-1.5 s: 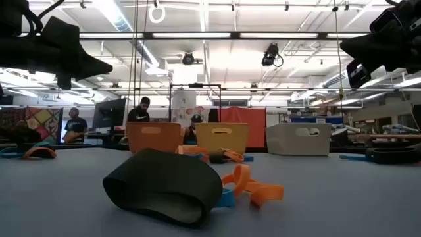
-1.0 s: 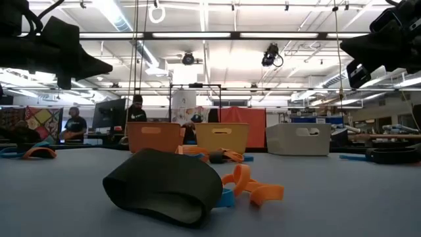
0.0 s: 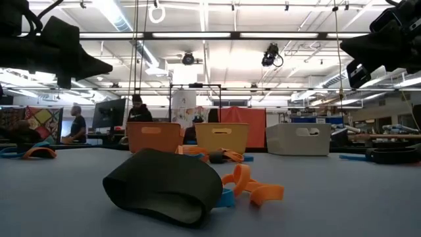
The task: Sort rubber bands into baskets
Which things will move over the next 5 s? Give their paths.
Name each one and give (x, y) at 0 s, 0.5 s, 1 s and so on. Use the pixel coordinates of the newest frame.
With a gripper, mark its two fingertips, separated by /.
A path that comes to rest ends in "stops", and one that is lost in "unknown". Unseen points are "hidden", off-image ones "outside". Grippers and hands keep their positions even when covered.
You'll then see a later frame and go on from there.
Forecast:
black rubber band: (382, 155) (382, 155) (382, 155) (382, 155) (382, 155) (382, 155) (382, 155) (382, 155) (354, 140) (285, 107) (253, 105)
robot's right gripper: (343, 44)/(340, 46) (343, 44)/(340, 46) (341, 44)/(339, 46) (324, 56)/(323, 58) (324, 94)/(325, 100) (358, 114)/(360, 119) (383, 145)/(381, 146) (387, 157)/(386, 156) (369, 145)/(369, 145) (266, 91)/(266, 91) (255, 106)/(256, 106)

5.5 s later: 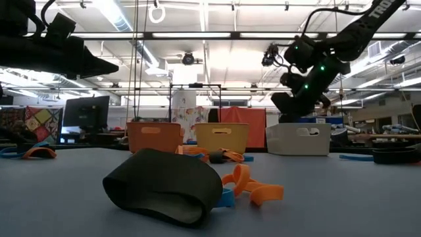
black rubber band: (413, 151) (413, 151) (413, 151) (413, 151) (413, 151) (413, 151) (413, 151) (413, 151) (413, 151) (372, 138) (289, 89)
robot's right gripper: (287, 123)/(288, 123) (283, 124)/(290, 123) (274, 113)/(279, 114) (318, 120)/(322, 125) (395, 132)/(404, 135) (408, 133)/(416, 135) outside/(416, 139) outside (415, 159)/(411, 157) (375, 134)/(374, 133) (289, 91)/(289, 91)

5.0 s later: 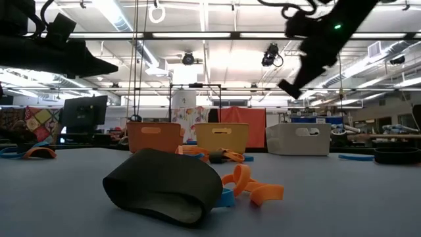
black rubber band: (289, 89) (290, 105) hidden hidden hidden hidden hidden hidden hidden hidden hidden
black rubber band: (397, 156) (397, 156) (397, 156) (397, 156) (397, 156) (397, 156) (397, 156) (355, 134) (308, 112) (291, 111) (289, 125)
robot's right gripper: (289, 91)/(289, 91) (290, 106)/(290, 106) (288, 129)/(292, 128) (295, 118)/(302, 118) (344, 123)/(349, 124) (388, 143)/(389, 144) (391, 158)/(392, 158) (351, 137)/(351, 137) (300, 109)/(301, 109) (293, 108)/(294, 108) (286, 129)/(288, 129)

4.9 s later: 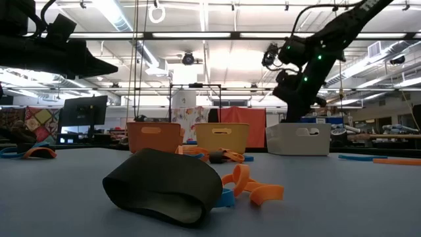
black rubber band: (218, 157) (218, 157) (218, 157) (218, 157) (218, 157) (218, 157) (218, 157) (218, 157) (219, 156) (223, 142) (220, 129)
robot's left gripper: (115, 71)/(117, 70) (117, 71)/(119, 70) (122, 76)/(123, 76) (138, 84)/(138, 84) (161, 99)/(161, 99) (169, 121)/(170, 120) (192, 118)/(195, 115) (213, 149)/(223, 148) (212, 159)/(227, 158) (228, 145)/(231, 144) (219, 141)/(221, 141)
robot's right gripper: (287, 126)/(287, 126) (286, 125)/(291, 125) (290, 116)/(296, 116) (283, 108)/(288, 108) (287, 100)/(289, 103) (366, 116)/(364, 119) (381, 115)/(372, 118) (375, 116)/(368, 115) (392, 114)/(380, 113) (402, 114)/(391, 111) (388, 128)/(374, 127)

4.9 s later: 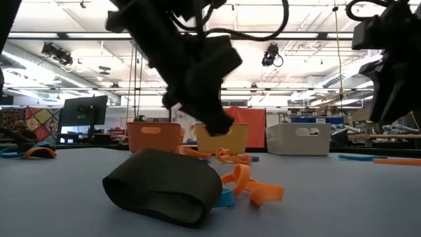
black rubber band: (220, 125) (221, 147) (220, 159) (220, 162) (222, 157) (227, 148) (262, 110) (286, 86) (286, 81) (292, 86) (292, 99)
robot's left gripper: (223, 135)/(224, 135) (222, 143)/(226, 140) (209, 150)/(214, 148) (213, 149)/(217, 148) (208, 158)/(211, 157) (217, 149)/(217, 149) (261, 102)/(262, 102) (281, 80)/(282, 80) (285, 75)/(285, 75) (279, 80)/(281, 79) (242, 116)/(248, 117)
robot's right gripper: (388, 126)/(376, 124) (392, 129)/(377, 129) (392, 130)/(377, 129) (392, 130)/(377, 129) (392, 130)/(377, 129) (389, 128)/(374, 128) (328, 74)/(316, 79) (307, 66)/(294, 74) (294, 75)/(286, 79) (293, 81)/(292, 81) (281, 102)/(282, 102)

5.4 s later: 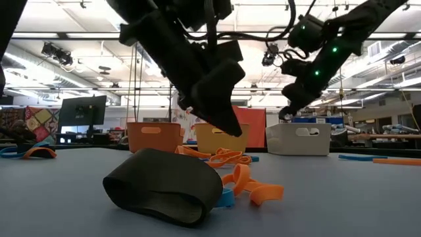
robot's left gripper: (234, 132)/(240, 133) (237, 132)/(243, 133) (237, 129)/(244, 130) (244, 121)/(251, 122) (245, 121)/(251, 122) (245, 121)/(252, 122) (245, 122)/(251, 123) (248, 120)/(255, 120) (247, 121)/(254, 122) (234, 116)/(240, 117) (236, 113)/(242, 113)
robot's right gripper: (289, 114)/(290, 113) (293, 122)/(299, 121) (298, 126)/(306, 124) (313, 98)/(318, 103) (397, 118)/(383, 127) outside outside outside outside outside outside

